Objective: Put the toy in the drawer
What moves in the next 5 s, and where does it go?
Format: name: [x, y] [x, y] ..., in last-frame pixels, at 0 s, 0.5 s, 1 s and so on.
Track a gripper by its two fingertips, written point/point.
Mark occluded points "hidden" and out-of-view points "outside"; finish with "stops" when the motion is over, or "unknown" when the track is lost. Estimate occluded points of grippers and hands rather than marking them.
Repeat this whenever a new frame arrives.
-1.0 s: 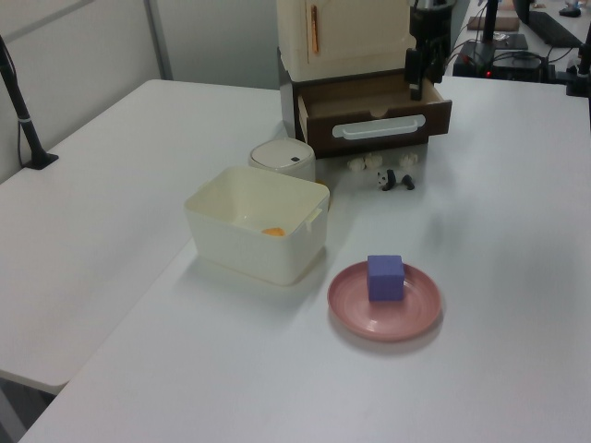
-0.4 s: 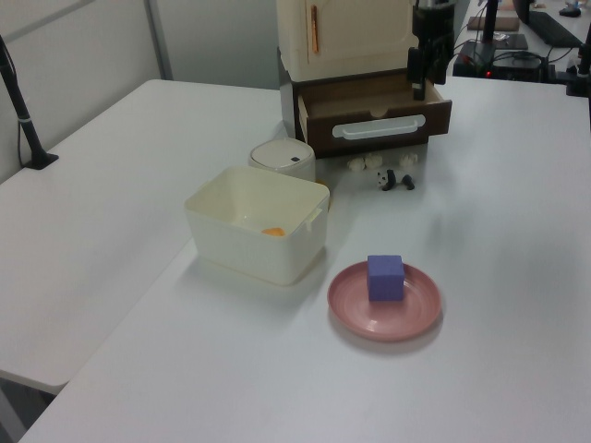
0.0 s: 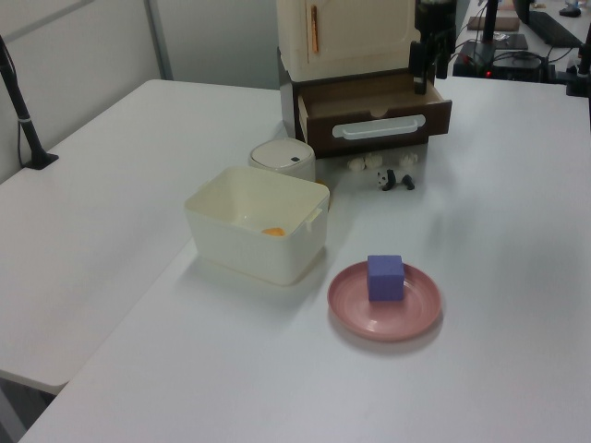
gripper: [441, 79]/[421, 93] [439, 79]/[422, 93] [436, 88]/[421, 104] [434, 115]/[429, 132] [434, 136]/[433, 158] [433, 139]/[430, 159] [429, 117]/[420, 137] [431, 136]/[425, 157] [418, 156]/[417, 182] [405, 171]/[400, 197] [401, 160]/[397, 187]

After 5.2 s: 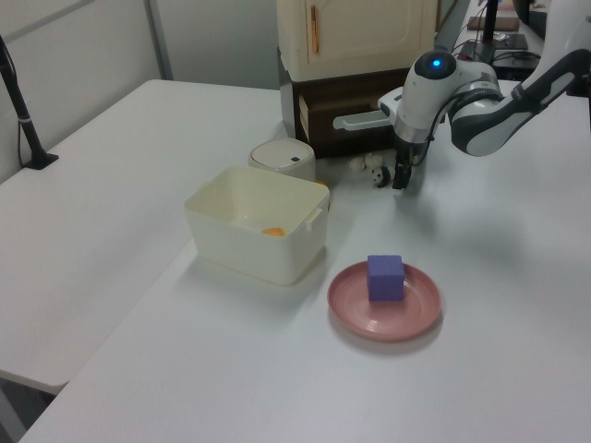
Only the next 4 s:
panda toy: [390, 176] [389, 176] [388, 182] [391, 185] [383, 96] [383, 77] [380, 100] stops
gripper: [400, 159]/[397, 186] [395, 158]/[392, 183] [393, 176]/[391, 188] [399, 185]/[397, 198] [389, 79]/[384, 90] [393, 65]/[388, 75] [389, 65]/[374, 87] [413, 88]/[390, 106] [428, 84]/[412, 103]

